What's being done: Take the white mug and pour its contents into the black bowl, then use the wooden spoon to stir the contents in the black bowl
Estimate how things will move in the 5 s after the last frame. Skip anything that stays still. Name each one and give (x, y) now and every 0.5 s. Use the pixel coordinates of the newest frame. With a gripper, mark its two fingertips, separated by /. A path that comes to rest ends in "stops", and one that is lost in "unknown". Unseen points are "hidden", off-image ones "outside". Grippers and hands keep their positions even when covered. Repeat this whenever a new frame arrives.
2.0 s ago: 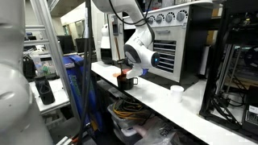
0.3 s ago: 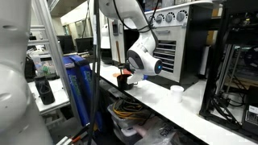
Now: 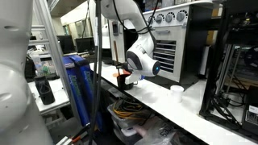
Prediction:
wooden spoon: (118, 66) (116, 66) (118, 66) (126, 63) (127, 63) (126, 63) (125, 63) (124, 65) (125, 66) stops
gripper: (118, 66)/(117, 66) (116, 66)/(114, 66) (118, 66)/(116, 67) (126, 64)/(125, 65) (128, 63)/(127, 63) (126, 63)/(125, 63) (124, 63)/(123, 64) (124, 65)/(122, 65) (126, 66)/(124, 66) (128, 67)/(126, 68) (126, 66)/(124, 67)

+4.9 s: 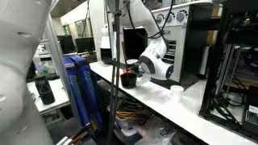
wooden spoon: (126, 66) (122, 65) (121, 65) (124, 66) (126, 67) (126, 67) (123, 67) (125, 67) stops

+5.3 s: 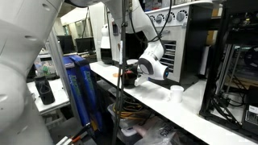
wooden spoon: (124, 68) (122, 67) (124, 68) (126, 68) (129, 67) (128, 66) (127, 67) (125, 67) (125, 66) (126, 64) (127, 62)
gripper: (124, 67)/(123, 68) (122, 67)/(121, 67) (124, 67)/(123, 67) (126, 67)/(125, 68) (129, 67)/(128, 67) (129, 66)/(128, 67) (127, 66)/(125, 67) (125, 66)/(124, 67) (124, 67)/(123, 68) (126, 68)/(125, 68) (128, 62)/(127, 62)

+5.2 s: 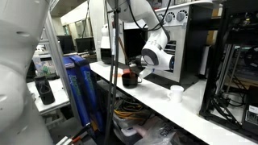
wooden spoon: (127, 61) (126, 61) (125, 64) (124, 67) (126, 67) (128, 67) (128, 67) (126, 63) (124, 59) (122, 53) (121, 45)
gripper: (127, 61)/(126, 62) (125, 60)/(124, 60) (124, 62)/(123, 63) (124, 67)/(123, 67) (126, 67)/(124, 68) (128, 68)/(126, 69) (128, 68)/(126, 69) (125, 67)/(124, 68) (124, 61)/(123, 61) (122, 56)/(120, 56) (121, 47)/(120, 48)

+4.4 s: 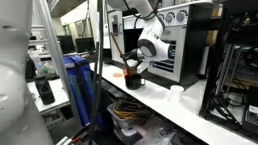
wooden spoon: (122, 55) (121, 46) (122, 42) (122, 43) (125, 48) (132, 53) (138, 56) (142, 60) (144, 64) (145, 69) (145, 69)
gripper: (122, 57)/(121, 58) (121, 49)/(120, 50) (122, 44)/(121, 44) (122, 44)/(120, 44) (124, 48)/(123, 48) (131, 52)/(129, 52) (138, 55)/(136, 55) (141, 57)/(139, 57) (144, 63)/(141, 63) stops

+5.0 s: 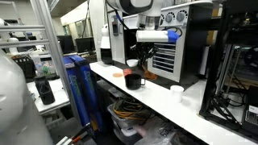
wooden spoon: (145, 69) (147, 71) (153, 76) (155, 79) (155, 83) (154, 87) (155, 91) (159, 95) (162, 98) (163, 99) (163, 102)
gripper: (144, 65)/(142, 65) (147, 67)/(144, 67) (152, 73)/(150, 73) (156, 78)/(154, 78) (156, 81)/(153, 81) (154, 85)/(152, 85) (154, 88)/(151, 88) (157, 90)/(155, 91) (159, 93)/(157, 94) (160, 94)/(158, 94) (159, 97)/(157, 97)

